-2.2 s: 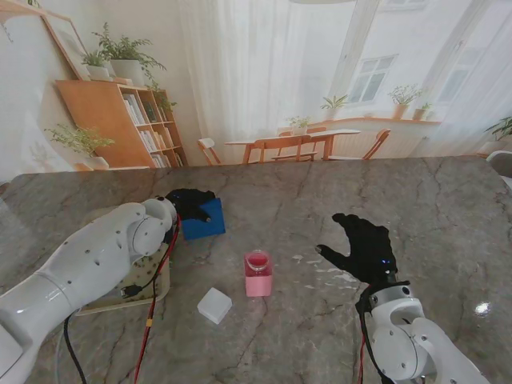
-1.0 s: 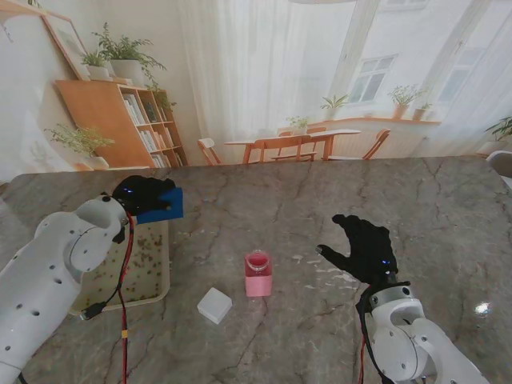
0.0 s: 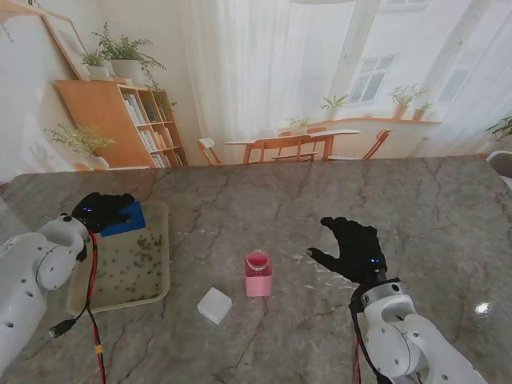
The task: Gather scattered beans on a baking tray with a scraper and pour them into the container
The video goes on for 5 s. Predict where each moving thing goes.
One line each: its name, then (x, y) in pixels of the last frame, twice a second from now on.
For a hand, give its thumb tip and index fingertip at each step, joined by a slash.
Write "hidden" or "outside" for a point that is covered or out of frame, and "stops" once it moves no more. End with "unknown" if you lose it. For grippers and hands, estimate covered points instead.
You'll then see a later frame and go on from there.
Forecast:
blue scraper: (121, 218) (123, 221) (126, 223) (127, 226) (126, 230) (126, 236) (131, 249) (134, 262) (135, 271) (134, 276) (132, 265)
green beans: (134, 264) (134, 264) (134, 264) (134, 264) (134, 264) (134, 265) (134, 269) (135, 277) (138, 285) (139, 289) (139, 290)
left robot hand: (129, 220)/(134, 199) (129, 223)/(135, 203) (129, 226)/(135, 207) (130, 230)/(136, 212) (130, 240)/(136, 219) (132, 248)/(138, 226) (138, 262)/(142, 238) (138, 272)/(143, 247) (142, 279)/(146, 255) (141, 282)/(146, 258) (140, 271)/(144, 248)

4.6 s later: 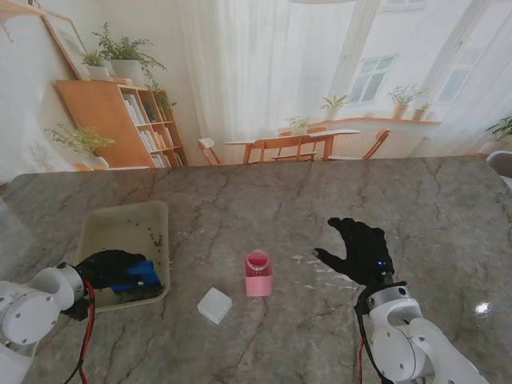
blue scraper: (134, 277) (131, 262) (125, 231) (127, 221) (135, 218) (137, 219) (138, 221) (139, 228) (140, 239) (140, 250) (142, 262)
left robot hand: (141, 282)/(146, 258) (140, 269)/(144, 246) (133, 238)/(139, 218) (134, 228)/(140, 207) (141, 226)/(146, 205) (143, 227)/(149, 205) (145, 232)/(151, 209) (148, 241)/(154, 217) (148, 253)/(154, 227) (149, 266)/(155, 238) (151, 280)/(157, 251)

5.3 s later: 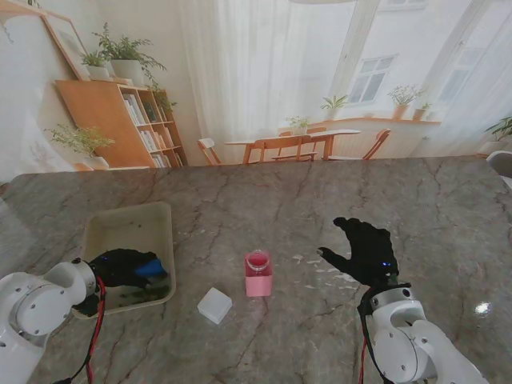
blue scraper: (142, 268) (140, 281) (138, 276) (129, 252) (120, 229) (118, 225) (118, 225) (118, 232) (118, 240) (118, 252) (119, 263)
left robot hand: (149, 285)/(157, 257) (147, 297)/(156, 269) (146, 284)/(154, 259) (137, 261)/(145, 238) (129, 238)/(137, 216) (126, 234)/(134, 213) (125, 234)/(131, 214) (124, 243)/(131, 221) (123, 251)/(130, 229) (124, 262)/(131, 239) (125, 274)/(132, 251)
right robot hand: (318, 250)/(334, 221) (318, 250)/(334, 221) (318, 250)/(334, 221) (315, 251)/(331, 222) (312, 252)/(327, 222) (310, 253)/(323, 223) (307, 254)/(320, 224) (307, 254)/(320, 224) (307, 254)/(320, 224) (308, 253)/(322, 223) (311, 253)/(324, 223)

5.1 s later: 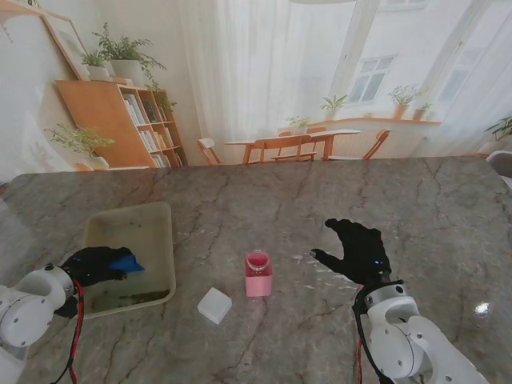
blue scraper: (119, 265) (121, 274) (120, 281) (121, 284) (122, 288) (122, 270) (126, 238) (124, 220) (112, 219) (86, 232) (60, 248)
left robot hand: (126, 276)/(132, 253) (126, 284)/(133, 261) (126, 291)/(134, 267) (128, 295)/(136, 271) (129, 299)/(137, 274) (130, 280)/(137, 257) (134, 247)/(140, 225) (133, 228)/(135, 204) (126, 219)/(119, 192) (99, 228)/(88, 203) (74, 242)/(60, 219)
right robot hand: (311, 253)/(325, 222) (313, 252)/(327, 222) (314, 252)/(329, 222) stops

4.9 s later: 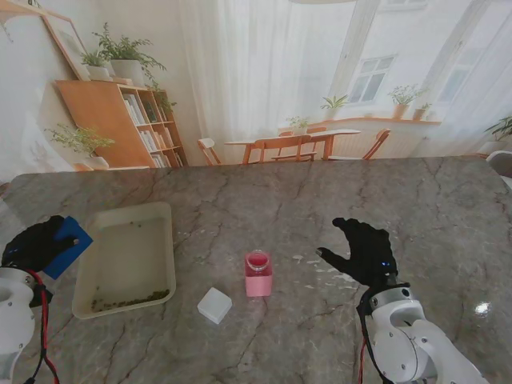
blue scraper: (62, 247) (49, 254) (42, 262) (45, 269) (47, 271) (48, 273) (48, 278) (51, 285) (53, 288) (53, 288) hidden
left robot hand: (77, 241)/(63, 218) (63, 246)/(48, 225) (56, 253)/(41, 233) (59, 258)/(42, 240) (59, 262)/(41, 243) (58, 265)/(36, 244) (59, 269)/(30, 245) (66, 268)/(38, 244) (78, 257)/(51, 235) (92, 247)/(65, 226) (101, 253)/(76, 234)

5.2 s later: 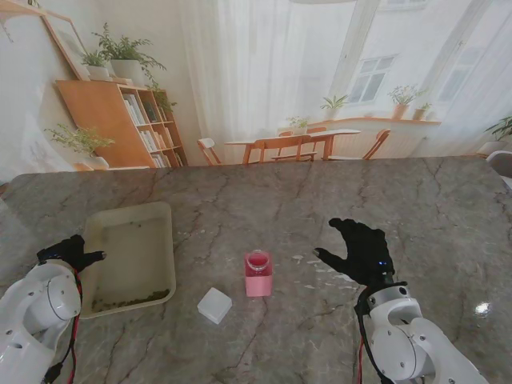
blue scraper: hidden hidden hidden (42, 286) (39, 286) (39, 286) (39, 286) (42, 286) (50, 285) (65, 275) (70, 272)
beige baking tray: (126, 259) (127, 259) (129, 258) (131, 257) (131, 255) (133, 251) (131, 247) (133, 233) (139, 210) (159, 189) (173, 174)
green beans: (134, 300) (134, 300) (135, 300) (135, 300) (131, 301) (131, 300) (142, 292) (161, 272) (171, 251) (189, 234) (201, 224)
left robot hand: (105, 255)/(80, 237) (106, 257)/(84, 240) (104, 257)/(87, 238) (104, 254)/(89, 234) (103, 247)/(86, 228) (102, 238)/(81, 223) (100, 236)/(77, 222) (99, 227)/(77, 213) (105, 202)/(80, 188) (124, 179)/(99, 163) (138, 164)/(113, 147)
right robot hand: (314, 251)/(329, 222) (314, 251)/(329, 222) (314, 251)/(329, 222) (314, 251)/(329, 222) (314, 251)/(330, 222) (316, 251)/(330, 222) (317, 250)/(333, 221) (318, 250)/(334, 221) (318, 250)/(334, 221) (314, 241)/(329, 214) (310, 233)/(324, 206)

